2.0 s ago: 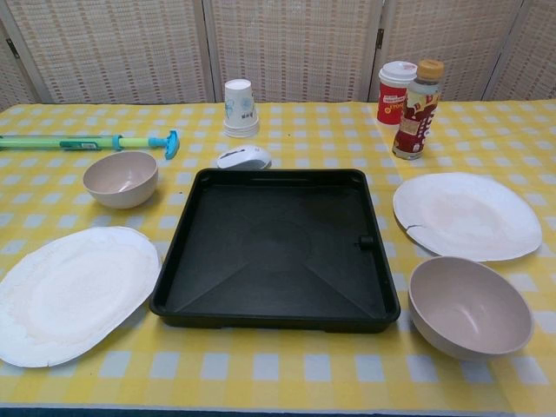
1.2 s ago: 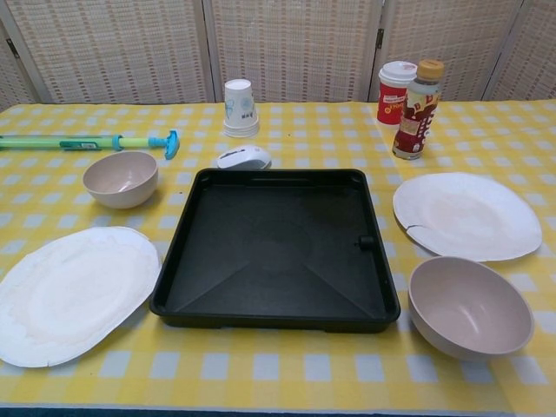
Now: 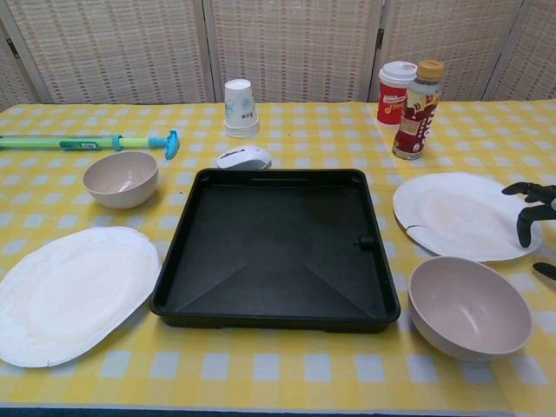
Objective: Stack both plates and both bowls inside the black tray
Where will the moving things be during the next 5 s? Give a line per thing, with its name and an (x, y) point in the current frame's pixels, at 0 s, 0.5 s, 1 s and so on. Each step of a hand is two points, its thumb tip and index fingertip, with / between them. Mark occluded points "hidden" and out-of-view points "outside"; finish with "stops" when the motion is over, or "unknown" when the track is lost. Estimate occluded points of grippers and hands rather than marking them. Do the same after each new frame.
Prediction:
white paper plate with torn rim: (467, 216) (467, 216) (462, 201) (439, 159) (341, 175) (277, 219) (269, 235) (268, 242) stops
right robot hand: (534, 266)/(526, 246) (510, 259)/(508, 244) (505, 234)/(508, 227) (490, 181)/(495, 174) (393, 191)/(395, 183) (327, 235)/(318, 216) (320, 255)/(278, 177) (339, 256)/(298, 157) (513, 222)/(469, 96) outside outside

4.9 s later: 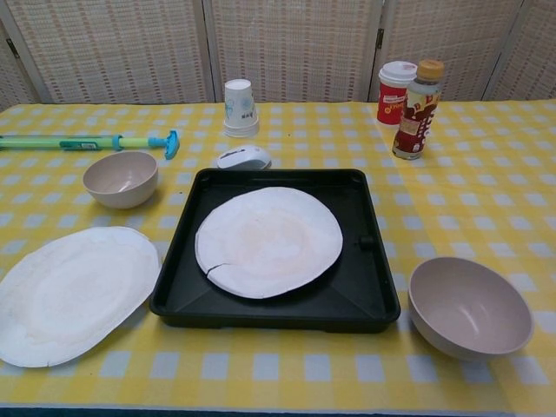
white paper plate: (75, 295) (75, 295) (75, 295) (75, 295) (83, 286) (85, 278) (67, 244) (61, 206) (116, 187) (207, 197) (255, 191)
left robot hand: outside outside (2, 362)/(9, 331) (15, 362)/(24, 330) (31, 348)/(34, 333) (39, 331)/(40, 323) (8, 276)/(8, 267) outside (54, 195)/(53, 187) (159, 191)/(160, 183) (207, 185)/(209, 178)

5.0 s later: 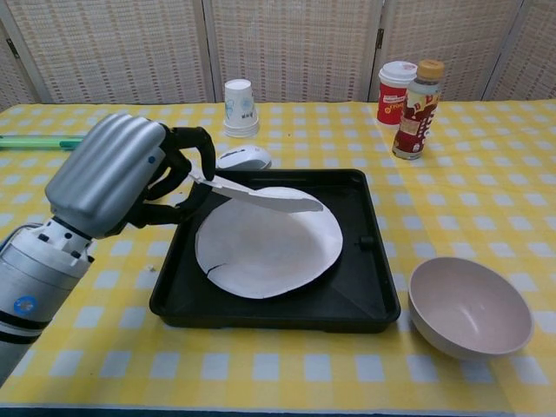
white paper plate with torn rim: (268, 242) (277, 229) stops
white paper plate: (255, 191) (276, 189) (274, 196) (259, 242) stops
beige bowl: (470, 308) (470, 308) (470, 308) (470, 308) (470, 308) (470, 308) (470, 308) (470, 308) (459, 273) (417, 227) (336, 203)
left robot hand: (207, 185)/(209, 178) (231, 188)/(233, 181) (228, 206)/(244, 191) (209, 273)/(239, 182) (156, 250)/(185, 136) outside outside outside outside outside outside
right robot hand: outside outside outside outside outside outside (554, 343)/(539, 318) (533, 344)/(517, 327) (509, 303)/(498, 291) (459, 248)/(452, 237) (371, 217)/(364, 207)

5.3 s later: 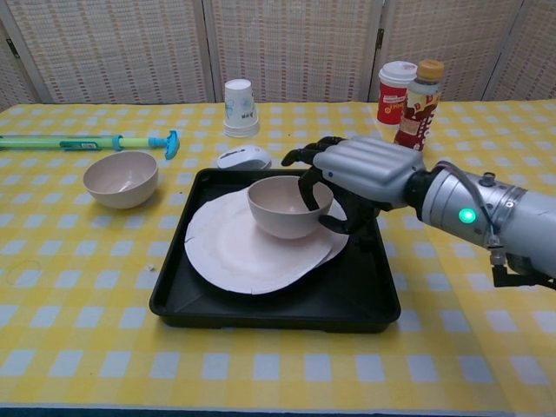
beige bowl: (289, 207) (269, 208) stops
beige bowl: (121, 179) (121, 179) (121, 179) (121, 179) (121, 179) (118, 180) (118, 179) (120, 179) (124, 179) (142, 176) (160, 155)
left robot hand: outside outside outside outside (60, 221)/(75, 182) (98, 202)/(103, 182) (108, 200)/(112, 185) (112, 202)/(117, 187) (110, 202)/(116, 188) (116, 185)/(120, 177) (129, 170)/(133, 162)
right robot hand: (320, 219)/(314, 209) (303, 227)/(288, 215) (354, 221)/(301, 144) outside outside outside outside outside outside outside outside

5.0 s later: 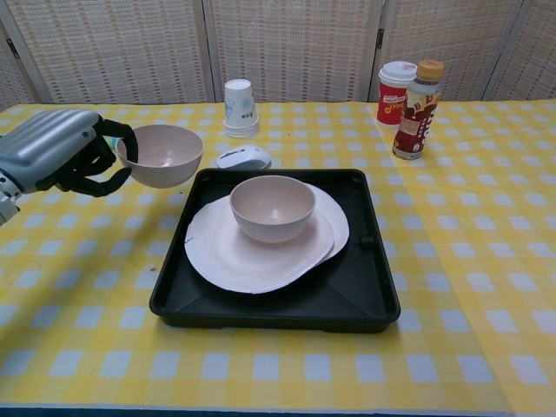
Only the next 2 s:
beige bowl: (160, 155) (192, 136) (244, 157) (262, 180) (267, 194)
left robot hand: (129, 170)/(133, 162) (164, 156)/(167, 146) (215, 173)/(218, 163) (231, 196)/(235, 187) (236, 211)/(250, 181)

